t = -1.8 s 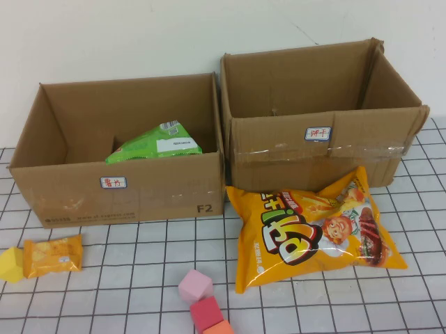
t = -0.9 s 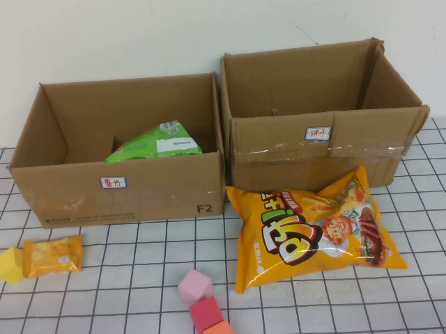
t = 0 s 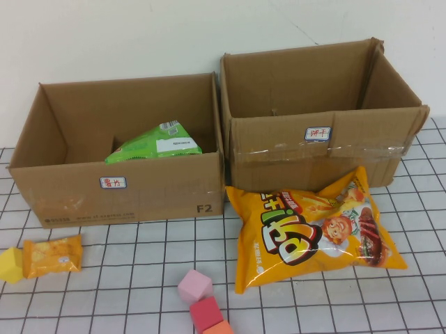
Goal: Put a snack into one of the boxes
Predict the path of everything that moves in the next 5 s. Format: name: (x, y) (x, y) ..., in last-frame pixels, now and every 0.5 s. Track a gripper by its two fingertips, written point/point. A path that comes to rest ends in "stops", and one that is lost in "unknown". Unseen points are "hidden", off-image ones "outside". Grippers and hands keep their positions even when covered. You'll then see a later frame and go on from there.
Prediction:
small orange snack packet: (53, 256) (53, 256) (53, 256) (53, 256) (53, 256) (56, 257) (80, 260) (108, 244) (160, 162) (239, 34) (269, 70)
robot's left gripper: outside outside (1, 287)/(1, 287) (17, 258)/(50, 255) (19, 242)/(58, 242) (36, 254)/(73, 251) (79, 258)/(109, 259) (74, 262)/(103, 261) (161, 149)/(185, 148) (238, 6)/(263, 5) (257, 60)/(293, 59)

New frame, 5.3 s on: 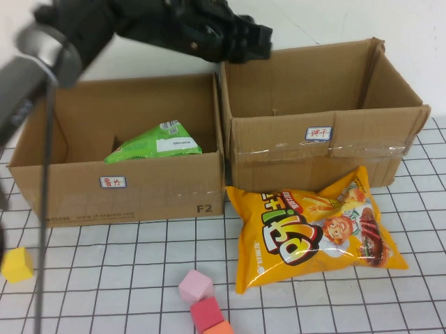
large orange chip bag: (312, 232) (312, 232) (312, 232) (312, 232) (312, 232) (312, 232) (311, 231) (308, 230) (291, 229) (291, 226) (291, 232)
robot's left gripper: (261, 50)/(270, 49) (167, 23)/(167, 23) (129, 166)/(129, 166) (92, 235)/(93, 235) (87, 246)/(87, 246) (82, 256)/(82, 256) (83, 253)/(83, 253) (79, 260)/(79, 260) (79, 261)/(79, 261) (82, 253)/(83, 253) (82, 253)/(82, 253)
robot's right gripper: outside outside (403, 314)/(417, 282) (409, 237)/(421, 208) (389, 240)/(395, 215) (380, 285)/(394, 240) (362, 279)/(379, 239) (363, 261)/(370, 251) (357, 250)/(357, 250) (350, 239)/(350, 238) (350, 236)/(350, 236)

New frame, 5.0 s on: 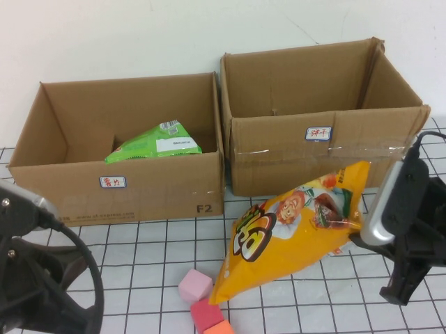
large orange chip bag: (291, 232) (288, 239) (286, 246) (280, 241) (256, 176) (215, 87) (174, 102) (133, 117) (100, 129) stops
robot's left gripper: (82, 253)/(82, 253) (82, 253)/(82, 253) (82, 253)/(82, 253) (82, 253)/(82, 253) (32, 243)/(32, 243) outside outside outside outside outside outside
robot's right gripper: (350, 236)/(350, 236) (334, 284)/(348, 249) (337, 292)/(346, 270) (331, 274)/(332, 270) (325, 207)/(327, 203) (271, 96)/(274, 92) (158, 70)/(160, 67) (144, 81)/(164, 65) (136, 43)/(149, 33) (166, 84)/(166, 83) (297, 162)/(297, 162)

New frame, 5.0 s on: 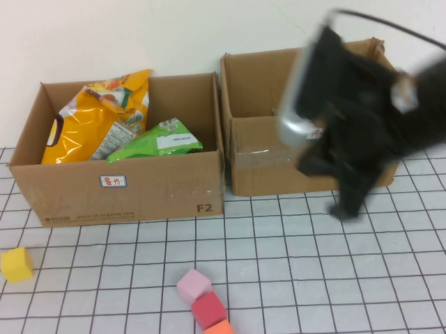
robot's right gripper: (297, 162)/(297, 162) (405, 269)/(405, 269) outside outside outside outside outside outside outside outside outside

